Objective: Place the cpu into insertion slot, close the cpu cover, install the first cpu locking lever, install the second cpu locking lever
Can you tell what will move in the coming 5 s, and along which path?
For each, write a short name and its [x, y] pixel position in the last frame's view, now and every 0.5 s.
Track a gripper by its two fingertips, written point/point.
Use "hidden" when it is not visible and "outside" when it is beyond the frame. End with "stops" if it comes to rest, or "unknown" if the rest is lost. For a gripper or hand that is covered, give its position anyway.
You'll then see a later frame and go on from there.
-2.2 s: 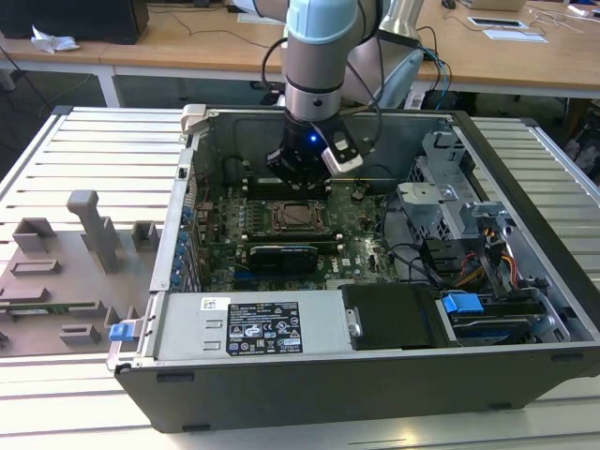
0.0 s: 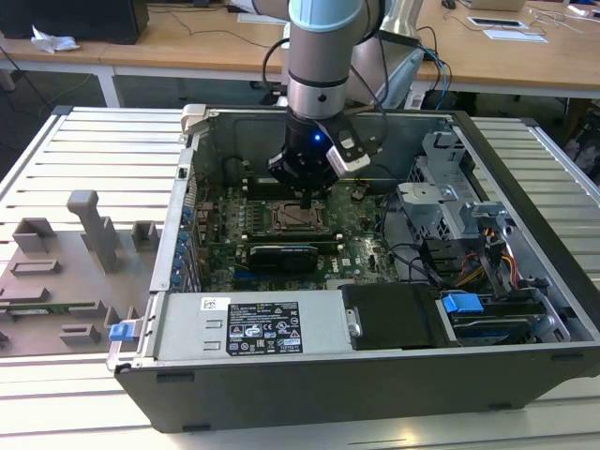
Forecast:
gripper: [306, 207]/[305, 207] [306, 209]/[306, 209] [307, 200]/[307, 200] [308, 190]/[308, 190] [309, 183]/[309, 183] [309, 181]/[309, 181] [309, 181]/[309, 181] [309, 181]/[309, 181] [310, 183]/[309, 183] [310, 189]/[310, 189] [312, 196]/[311, 196]

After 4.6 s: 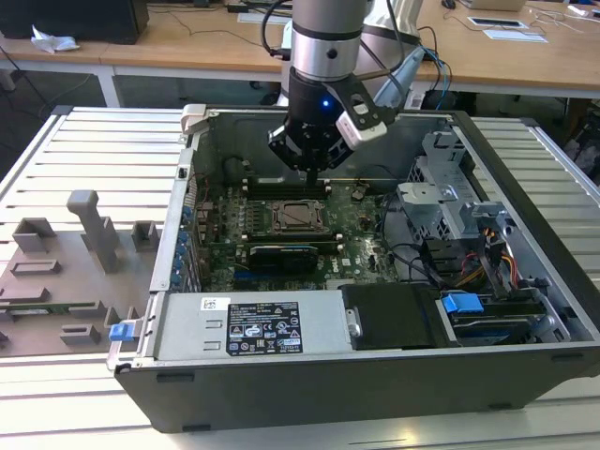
gripper: [311, 189]/[310, 189] [312, 197]/[311, 197] [312, 201]/[312, 201] [313, 204]/[312, 204] [313, 207]/[313, 207] [313, 210]/[313, 210] [314, 212]/[313, 212] [314, 214]/[313, 214] [313, 205]/[312, 205] [312, 206]/[312, 206] [312, 211]/[311, 211]

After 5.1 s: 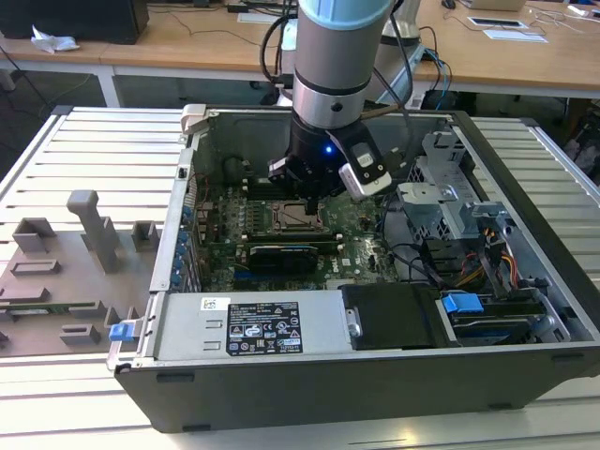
gripper: [312, 211]/[311, 211] [311, 214]/[311, 214] [311, 216]/[310, 216] [311, 218]/[310, 218] [310, 221]/[310, 221] [310, 223]/[310, 223] [310, 225]/[309, 225] [310, 227]/[309, 227] [309, 228]/[309, 228] [308, 227]/[308, 227] [294, 229]/[293, 229]

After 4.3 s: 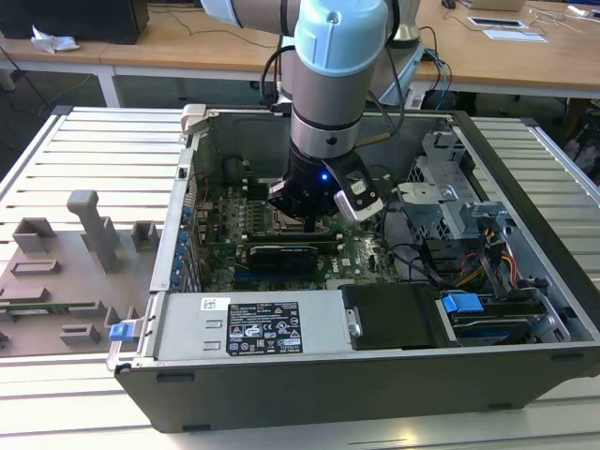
gripper: [309, 228]/[309, 228] [304, 227]/[303, 227] [287, 230]/[287, 230] [280, 230]/[280, 230] [275, 231]/[274, 231] [272, 232]/[271, 232] [270, 230]/[269, 230] [269, 228]/[269, 228] [269, 227]/[269, 227] [270, 218]/[270, 218] [278, 220]/[278, 220]

